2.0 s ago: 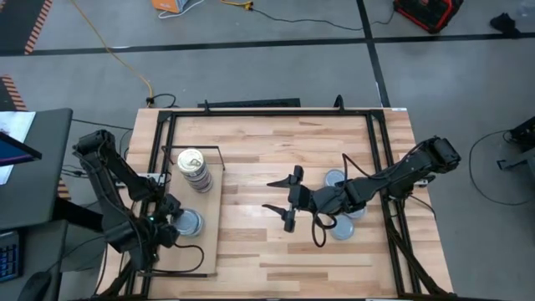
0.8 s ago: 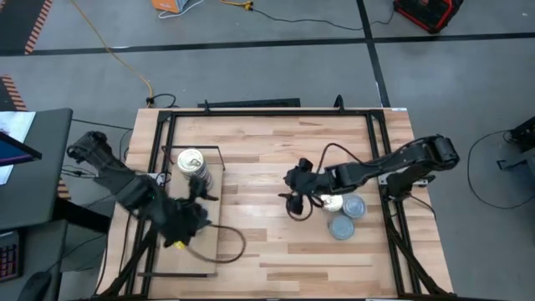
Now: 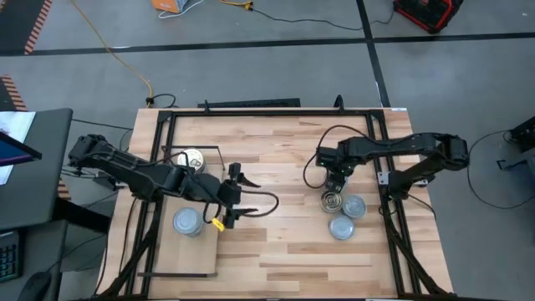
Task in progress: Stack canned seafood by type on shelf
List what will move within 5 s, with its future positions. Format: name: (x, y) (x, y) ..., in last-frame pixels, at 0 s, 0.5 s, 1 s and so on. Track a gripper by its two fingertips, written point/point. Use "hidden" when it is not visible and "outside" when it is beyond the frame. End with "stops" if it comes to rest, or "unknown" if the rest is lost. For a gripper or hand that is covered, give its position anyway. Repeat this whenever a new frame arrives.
blue-labeled can with gold pull-tab lid: (332, 202) (332, 202) (329, 203) (308, 202) (286, 200) (269, 199) (271, 199) (273, 199) (274, 199) (271, 198) (267, 196)
robot's right gripper: (336, 180)/(343, 169) (345, 187)/(347, 174) (338, 200)/(337, 186) (300, 189)/(299, 175) (279, 196)/(280, 183) (276, 198)/(277, 186) (289, 190)/(290, 178) (290, 192)/(290, 178) (286, 207)/(285, 192) (281, 207)/(284, 190) (269, 203)/(271, 184)

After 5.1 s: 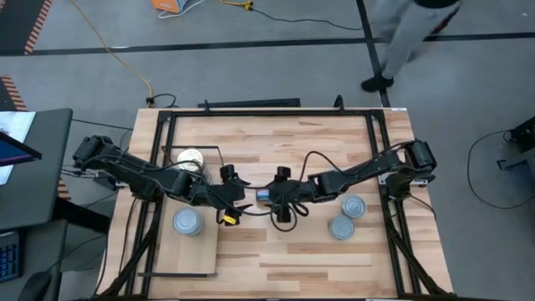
blue-labeled can with gold pull-tab lid: (266, 196) (267, 196) (268, 196) (264, 192) (260, 189) (258, 183) (247, 177) (219, 172) (199, 165) (192, 158) (188, 154)
robot's left gripper: (251, 185)/(253, 204) (249, 185)/(251, 204) (249, 186)/(251, 204) (253, 179)/(255, 198) (257, 179)/(258, 198) (256, 176)/(256, 188) (245, 164)/(247, 175) (216, 166)/(216, 177) (191, 157)/(191, 169) (182, 150)/(182, 161) (184, 146)/(183, 156)
robot's right gripper: (265, 204)/(266, 186) (264, 201)/(265, 184) (270, 200)/(269, 190) (265, 195)/(265, 183) (259, 191)/(259, 178) (259, 192)/(259, 178) (271, 187)/(272, 166) (278, 178)/(281, 158) (284, 181)/(292, 163) (274, 189)/(284, 172) (272, 189)/(282, 173)

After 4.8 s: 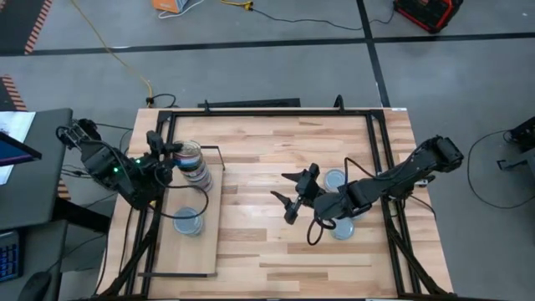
robot's left gripper: (183, 147)/(183, 157) (184, 147)/(184, 158) (186, 150)/(184, 166) (185, 154)/(182, 171) (188, 156)/(184, 172) (187, 159)/(182, 176) (201, 166)/(198, 184) (232, 189)/(229, 209) (257, 234)/(249, 253) (272, 231)/(269, 252) (272, 227)/(272, 248)
robot's right gripper: (272, 190)/(283, 173) (272, 189)/(282, 173) (272, 189)/(282, 173) (272, 189)/(282, 173) (272, 189)/(282, 173) (272, 189)/(282, 173) (274, 192)/(283, 176) (289, 183)/(297, 168) (317, 177)/(323, 161) (340, 180)/(344, 164) (353, 166)/(360, 153)

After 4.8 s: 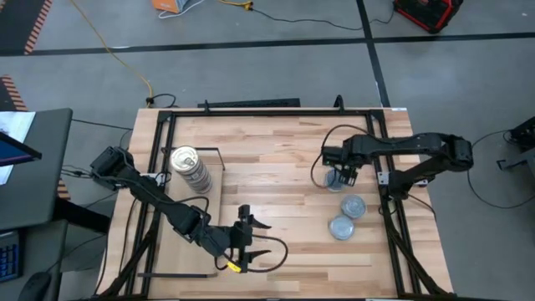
silver can with green label: (335, 181) (323, 196) (313, 209) (312, 211) (311, 207) (298, 212) (289, 216) (288, 216) (288, 216) (290, 216) (293, 220)
robot's left gripper: (271, 230)/(271, 251) (271, 230)/(272, 251) (267, 227)/(268, 248) (266, 223)/(268, 243) (266, 221)/(268, 241) (270, 227)/(269, 246) (272, 222)/(272, 241) stops
robot's right gripper: (350, 168)/(355, 154) (343, 174)/(348, 161) (308, 197)/(309, 182) (315, 221)/(316, 205) (329, 207)/(333, 192) (312, 205)/(316, 191) (300, 223)/(301, 207) (299, 224)/(300, 209) (297, 221)/(299, 206) (298, 222)/(298, 214) (304, 228)/(306, 215)

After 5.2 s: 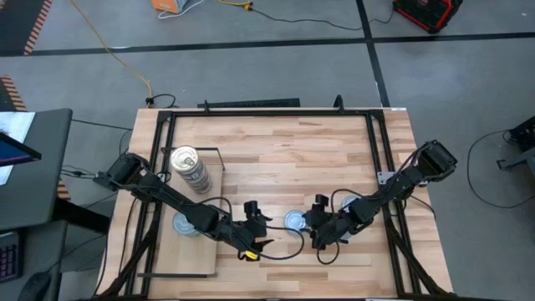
silver can with green label: (295, 222) (296, 222) (297, 222) (292, 221) (285, 220) (284, 220) (284, 220) (294, 217) (298, 221) (297, 221) (290, 221)
robot's left gripper: (273, 221)/(274, 240) (273, 221)/(274, 240) (273, 221)/(274, 239) (272, 222)/(273, 240) (270, 219)/(271, 237) (264, 216)/(266, 234) (263, 215)/(265, 233) (262, 215)/(265, 233) (267, 219)/(270, 237) (279, 212)/(280, 230) (278, 213)/(278, 231)
robot's right gripper: (304, 229)/(306, 215) (316, 223)/(318, 210) (308, 217)/(312, 207) (309, 222)/(311, 215) (299, 219)/(301, 212) (292, 216)/(295, 208) (294, 217)/(296, 212) (300, 214)/(302, 212) (310, 206)/(310, 205) (319, 213)/(320, 207) (300, 229)/(302, 217)

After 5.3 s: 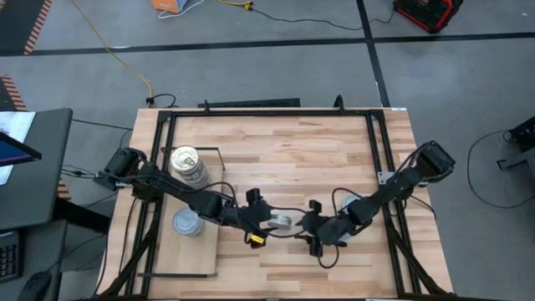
silver can with green label: (280, 222) (271, 220) (278, 221) hidden hidden hidden hidden hidden hidden hidden (191, 229)
robot's left gripper: (275, 211)/(277, 228) (274, 210)/(273, 228) (276, 208)/(273, 226) (284, 214)/(280, 232) (284, 214)/(277, 230) (277, 207)/(270, 223) (272, 213)/(269, 220) (258, 226)/(255, 234) (232, 242)/(231, 251) (199, 232)/(198, 241) (179, 227)/(177, 233)
robot's right gripper: (295, 236)/(295, 224) (296, 231)/(296, 219) (296, 232)/(296, 219) (292, 230)/(293, 219) (293, 236)/(293, 224) (294, 238)/(294, 226) (298, 238)/(298, 226) (302, 237)/(302, 225) (303, 236)/(303, 223) (304, 231)/(304, 218) (304, 208)/(304, 195)

